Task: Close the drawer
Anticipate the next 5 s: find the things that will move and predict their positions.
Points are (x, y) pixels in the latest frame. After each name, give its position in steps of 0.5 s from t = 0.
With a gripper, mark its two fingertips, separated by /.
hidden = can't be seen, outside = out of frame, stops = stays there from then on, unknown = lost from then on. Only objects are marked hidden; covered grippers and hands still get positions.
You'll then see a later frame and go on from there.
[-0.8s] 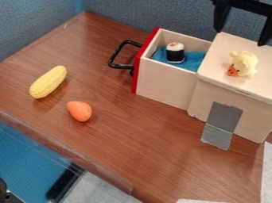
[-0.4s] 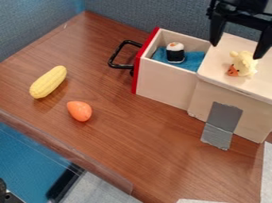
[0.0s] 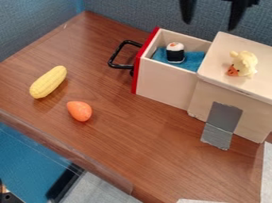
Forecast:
wooden drawer with red front: (172, 70) (172, 70) (172, 70) (172, 70) (172, 70) (172, 70) (172, 69) (175, 67) (176, 67) (175, 70) (178, 72)
black robot gripper: (187, 24)/(231, 31) (140, 14)/(176, 13) (105, 33)/(134, 35) (95, 47)/(124, 50) (97, 55)/(124, 58) (103, 57)/(123, 59) (110, 60)/(121, 62) (115, 63)/(121, 64) (117, 61)/(124, 62) (116, 60)/(123, 60) (118, 60)/(126, 61)

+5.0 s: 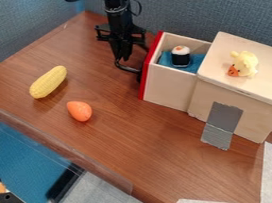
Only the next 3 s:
wooden drawer with red front: (178, 72) (197, 75) (203, 78) (218, 83) (227, 86) stops
black robot gripper: (118, 60)/(126, 61) (144, 52)/(151, 53) (149, 56)/(156, 56) (161, 68)/(174, 69) (166, 68)/(186, 69) (157, 49)/(184, 50) (144, 36)/(173, 41)

